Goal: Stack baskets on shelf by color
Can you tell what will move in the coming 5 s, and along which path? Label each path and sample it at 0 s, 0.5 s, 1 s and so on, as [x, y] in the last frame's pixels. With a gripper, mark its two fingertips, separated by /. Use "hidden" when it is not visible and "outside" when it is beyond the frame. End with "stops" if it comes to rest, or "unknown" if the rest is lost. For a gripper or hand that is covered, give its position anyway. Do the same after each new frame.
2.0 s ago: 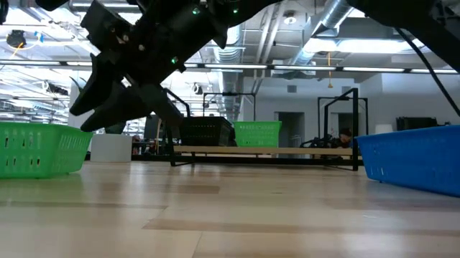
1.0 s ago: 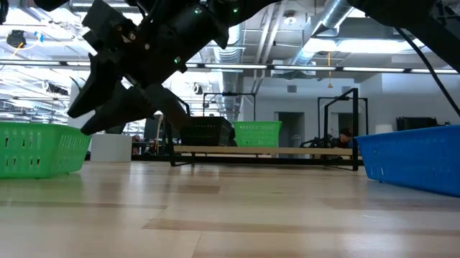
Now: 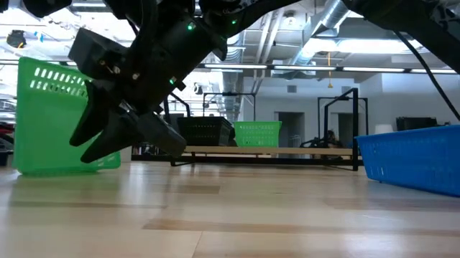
green plastic basket: [63, 120] [66, 150] [66, 150] [66, 150] [70, 150] [90, 150] [139, 132] [230, 65] [256, 81] [259, 111] [258, 119]
robot's left gripper: [89, 1]/outside [83, 44]/[87, 33] [70, 94]/[78, 90] [67, 105]/[76, 103] [68, 105]/[77, 103] [68, 105]/[77, 103] [77, 100]/[85, 97] [99, 79]/[105, 75] [108, 70]/[113, 63] stops
robot's right gripper: [86, 156]/[76, 139] [100, 130]/[95, 119] [91, 117]/[91, 106] [78, 105]/[79, 97] [83, 142]/[83, 133] [95, 145]/[95, 144] [144, 121]/[144, 121] [255, 27]/[255, 27] [264, 65]/[264, 65] [261, 108]/[261, 108] [260, 112]/[260, 111]

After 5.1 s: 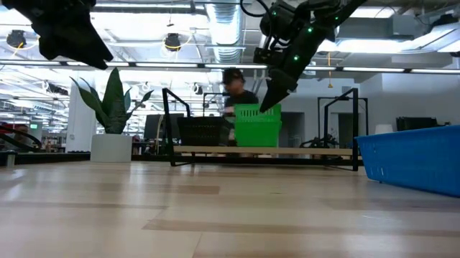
green plastic basket: [258, 119] [258, 124] [258, 129] stops
green plastic basket: hidden hidden hidden hidden [76, 151] [124, 152] [124, 152] [125, 151] [130, 144] [176, 82] [250, 72]
robot's left gripper: [108, 69]/[112, 62] [48, 84]/[43, 70] outside outside [108, 152]/[103, 160] [162, 64]/[160, 56] outside outside outside outside outside
robot's right gripper: [260, 112]/[261, 111] [252, 77]/[255, 78] [251, 52]/[252, 57] [252, 40]/[251, 49] [257, 25]/[255, 39] [259, 14]/[256, 30] [156, 41]/[161, 53] [120, 121]/[129, 119] [147, 140]/[149, 139] [189, 28]/[189, 28] [261, 74]/[261, 74]

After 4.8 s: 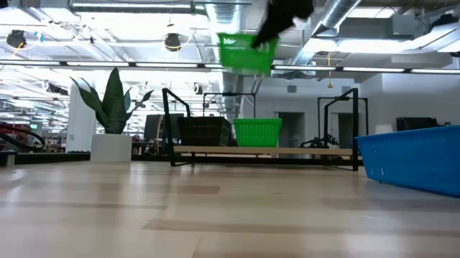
green plastic basket: [247, 54] [254, 100] [258, 118] [258, 125] [257, 130] stops
blue plastic basket: [423, 159] [423, 159] [423, 159] [423, 159] [423, 159] [423, 159] [423, 159] [426, 156] [371, 85] [314, 58] [306, 92]
robot's right gripper: [250, 46]/[250, 46] [260, 101]/[261, 101] [260, 111]/[260, 111] [260, 113]/[260, 112] [269, 86]/[272, 88] [357, 36]/[349, 51] outside/[449, 102] outside [408, 82]/[407, 82] [304, 34]/[304, 34] [299, 91]/[299, 91]

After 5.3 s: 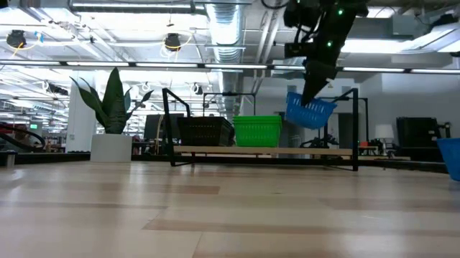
blue plastic basket: [310, 111] [316, 132] stops
blue plastic basket: [456, 158] [455, 158] [454, 158] [454, 158] [454, 158] [454, 158] [454, 158] [454, 158] [453, 158] [449, 157] [426, 128]
robot's right gripper: [301, 104]/[301, 104] [308, 127]/[308, 127] [307, 136]/[307, 135] [299, 124]/[299, 121] [346, 71]/[346, 76] outside outside outside outside outside outside

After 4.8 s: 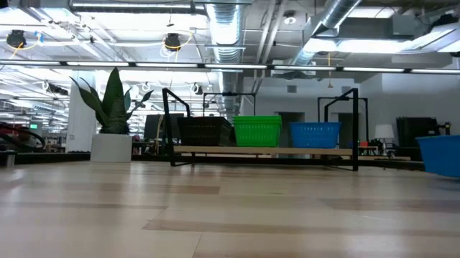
blue plastic basket: [446, 156] [388, 72] [302, 69] [311, 93] [315, 112] [316, 117] [314, 121] [315, 132] stops
robot's right gripper: outside [403, 54]/[403, 54] [302, 58]/[302, 58] [308, 89]/[308, 88] [315, 108]/[315, 108] [316, 109]/[316, 109] [315, 111]/[314, 109] [316, 70]/[317, 73] outside outside outside

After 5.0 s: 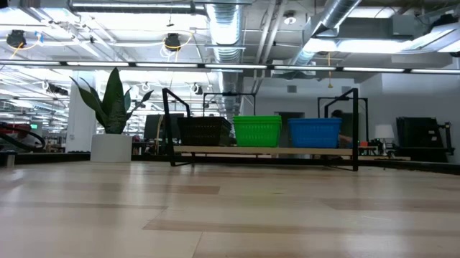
blue plastic basket: hidden hidden hidden [326, 54] [306, 61] [313, 94] [312, 110] [313, 112] [313, 126] stops
robot's right gripper: outside outside outside [313, 21]/[313, 21] [305, 53]/[305, 53] [310, 81]/[310, 81] [309, 101]/[309, 101] [311, 105]/[311, 104] [309, 91]/[309, 90] [340, 24]/[341, 31] outside/[357, 8]

